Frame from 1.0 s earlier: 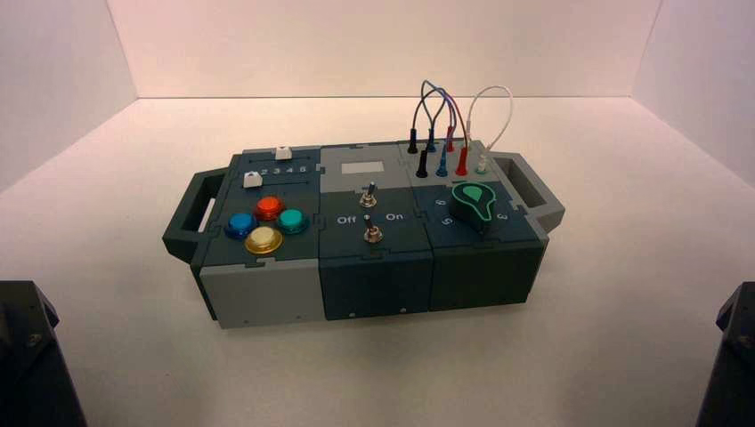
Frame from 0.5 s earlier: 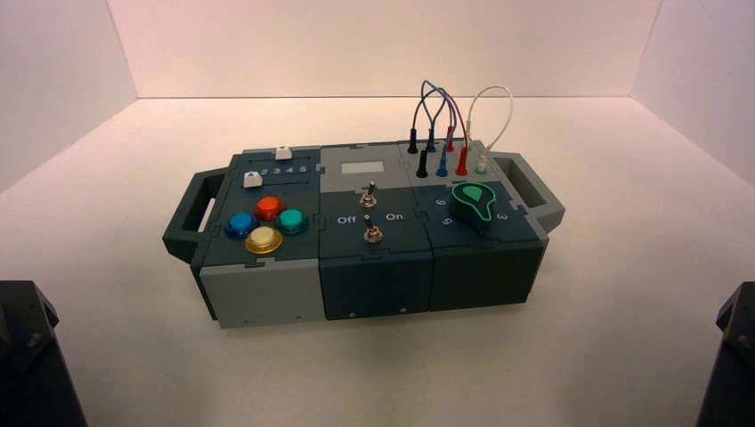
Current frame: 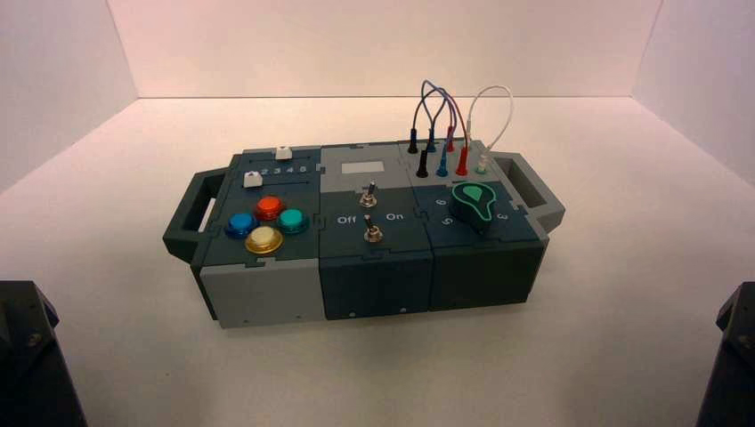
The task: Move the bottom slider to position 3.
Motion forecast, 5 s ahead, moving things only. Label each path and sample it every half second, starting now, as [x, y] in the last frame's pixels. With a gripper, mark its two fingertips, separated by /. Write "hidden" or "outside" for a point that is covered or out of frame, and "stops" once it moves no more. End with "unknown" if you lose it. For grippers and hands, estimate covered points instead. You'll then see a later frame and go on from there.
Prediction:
robot's left gripper: outside outside outside [80, 28]/[81, 28] [107, 52]/[107, 52] [122, 73]/[122, 73] [169, 114]/[169, 114] [205, 151]/[205, 151] [217, 166]/[217, 166] [227, 167]/[227, 167] [253, 172]/[253, 172]
robot's right gripper: outside outside [612, 6]/[612, 6] [606, 19]/[606, 19] [555, 30]/[555, 30] [477, 29]/[477, 29] [443, 57]/[443, 57] [436, 54]/[436, 54] stops

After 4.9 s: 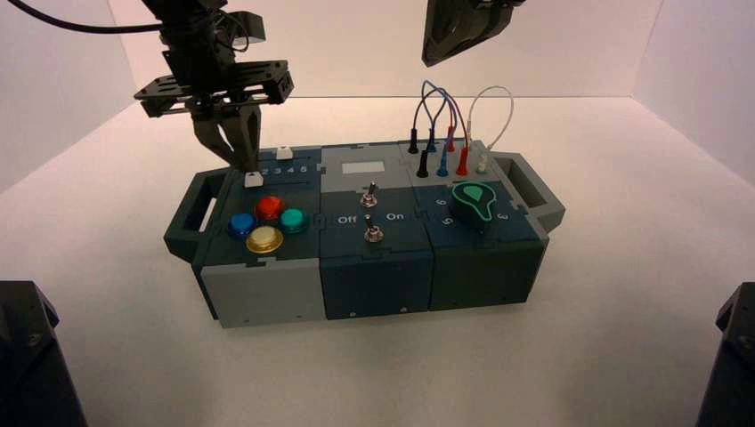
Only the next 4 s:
white slider knob: [252, 179] [252, 179] [252, 179] [252, 179] [252, 179] [255, 179] [263, 178] [270, 178] [274, 178]
robot's left gripper: [253, 172]/[254, 172] [246, 158]/[246, 158] [234, 165]/[234, 165] [231, 178]/[232, 178] [239, 175]/[239, 175] [246, 169]/[246, 169] [254, 175]/[254, 175] [261, 171]/[261, 171] [265, 170]/[265, 170]

